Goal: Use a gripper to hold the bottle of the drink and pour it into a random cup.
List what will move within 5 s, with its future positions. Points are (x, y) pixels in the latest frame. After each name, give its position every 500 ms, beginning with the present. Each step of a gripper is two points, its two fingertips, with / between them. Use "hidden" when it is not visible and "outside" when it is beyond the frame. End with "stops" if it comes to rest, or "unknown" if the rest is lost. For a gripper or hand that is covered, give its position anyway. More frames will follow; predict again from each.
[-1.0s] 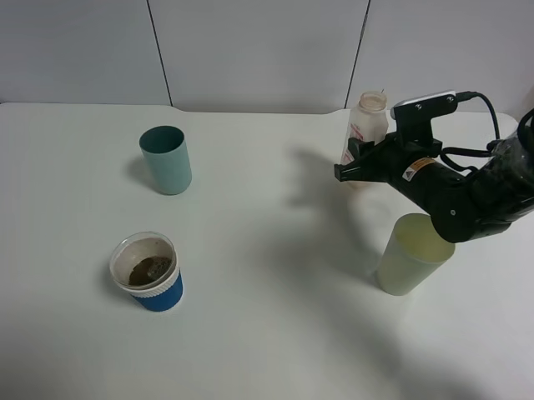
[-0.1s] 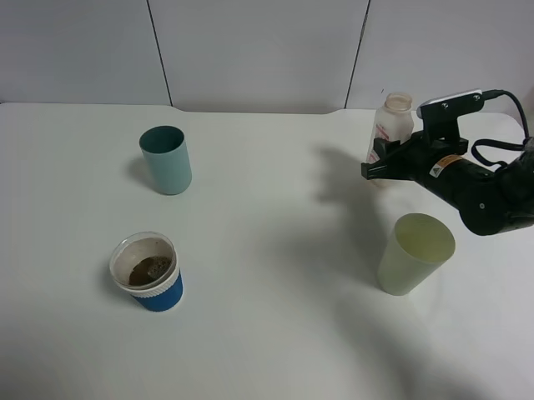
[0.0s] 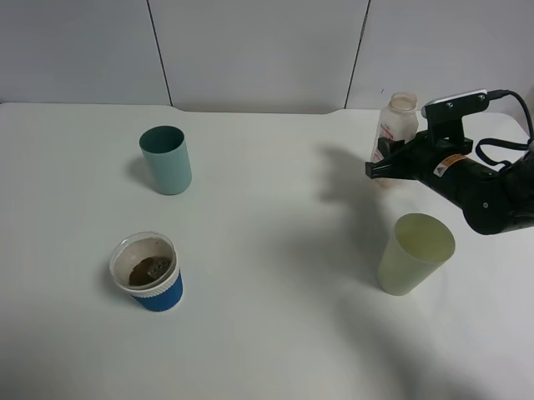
black gripper: (369, 169)/(382, 145) (367, 174)/(381, 149) (367, 174)/(380, 149) (367, 177)/(371, 154) (370, 164)/(370, 141) (384, 134)/(382, 108) (439, 76)/(438, 51) outside outside outside outside

